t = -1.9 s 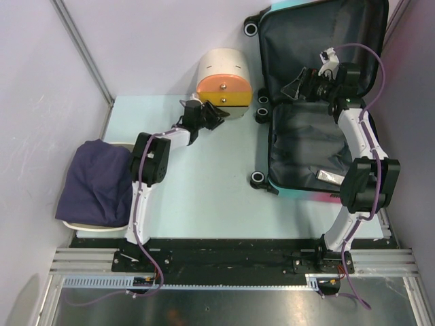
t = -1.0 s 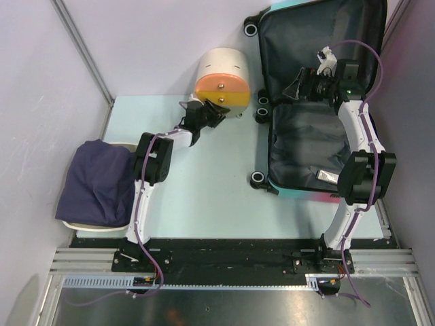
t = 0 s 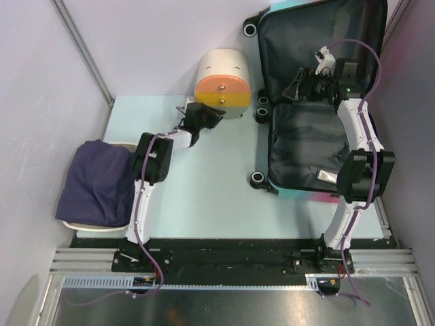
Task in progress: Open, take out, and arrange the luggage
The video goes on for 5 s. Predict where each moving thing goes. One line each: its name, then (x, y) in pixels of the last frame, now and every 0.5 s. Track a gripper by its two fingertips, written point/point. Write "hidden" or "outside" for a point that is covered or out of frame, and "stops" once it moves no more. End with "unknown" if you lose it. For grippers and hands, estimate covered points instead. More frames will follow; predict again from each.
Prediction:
white rectangular box: (334, 179) (334, 179) (334, 179) (335, 179) (337, 179) (339, 174) (322, 125) (272, 95) (258, 104) (253, 108) (251, 109)
grey-green drawer with metal knob: (222, 111) (223, 115) (223, 120) stops
robot's left gripper: (223, 116)/(224, 112) (224, 122)/(225, 119) (221, 142)/(227, 129) (205, 141)/(215, 129) (180, 116)/(194, 110) (160, 97)/(178, 95) (181, 82)/(197, 90) (244, 91)/(247, 102) (250, 105)/(246, 116) (254, 106)/(250, 115) (250, 109)/(250, 109)
robot's right gripper: (284, 93)/(300, 94) (284, 95)/(299, 96) (288, 109)/(303, 109) (317, 150)/(330, 139) (327, 188)/(337, 172) (329, 176)/(333, 168) (313, 125)/(316, 122) (268, 86)/(268, 84) (251, 99)/(250, 97) (248, 103)/(246, 101) (257, 103)/(252, 92)

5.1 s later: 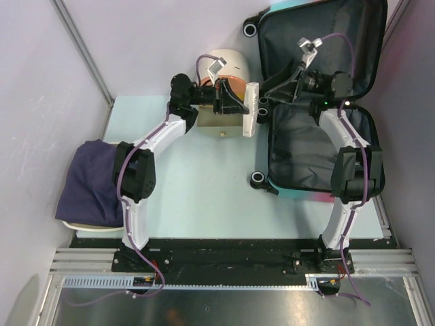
white rectangular box: (251, 109) (231, 96) hidden hidden hidden hidden hidden hidden hidden hidden hidden
grey-green drawer with metal knob: (223, 122) (223, 122) (223, 122) (223, 122) (223, 122) (223, 122) (223, 122) (224, 116) (223, 110) stops
robot's left gripper: (250, 110)/(250, 110) (232, 98)/(232, 98) (228, 106)/(228, 107) (225, 114)/(225, 116) (223, 108)/(224, 122) (223, 122)/(224, 124) (223, 139)/(223, 139) (230, 121)/(230, 121) (228, 112)/(228, 112) (223, 112)/(228, 125) (206, 90)/(221, 108)
robot's right gripper: (265, 93)/(263, 84) (293, 82)/(302, 79) (293, 89)/(303, 88) (293, 92)/(303, 90) (293, 92)/(303, 90) (293, 92)/(303, 90) (295, 94)/(305, 93) (296, 97)/(307, 96) (296, 98)/(307, 97) (297, 101)/(308, 99) (298, 101)/(311, 98)

